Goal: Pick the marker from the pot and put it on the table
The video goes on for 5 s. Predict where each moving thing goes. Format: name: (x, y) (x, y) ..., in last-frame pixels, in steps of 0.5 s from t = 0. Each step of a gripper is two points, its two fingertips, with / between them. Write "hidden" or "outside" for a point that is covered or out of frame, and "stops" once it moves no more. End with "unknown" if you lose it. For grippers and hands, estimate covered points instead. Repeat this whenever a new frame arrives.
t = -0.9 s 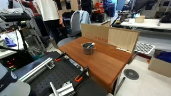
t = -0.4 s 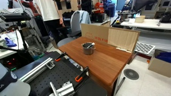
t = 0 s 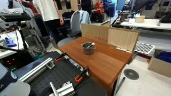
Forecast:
gripper: (69, 9)/(61, 10) (69, 9)/(61, 10) (69, 9)/(61, 10) (69, 9)/(61, 10) (68, 12)/(61, 12) (71, 23)/(67, 18) (79, 32)/(78, 25) (85, 37)/(85, 30) (88, 43)/(88, 37) (91, 45)/(91, 39) (92, 47)/(92, 41)

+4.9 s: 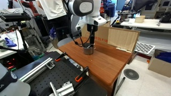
black and white marker: (90, 46) (90, 46) (90, 46) (90, 46) (84, 41) (78, 35) (74, 35) (75, 40) (76, 43) (78, 44) (78, 46)
gripper: (92, 47)/(92, 41) (93, 47)/(93, 43) (94, 46)/(94, 44) (94, 45)/(93, 44) (92, 36)/(92, 34) (83, 28)/(83, 27) (78, 33)/(78, 32) (79, 39)/(78, 38) (80, 42)/(80, 41) (83, 44)/(83, 44) (85, 45)/(83, 44)

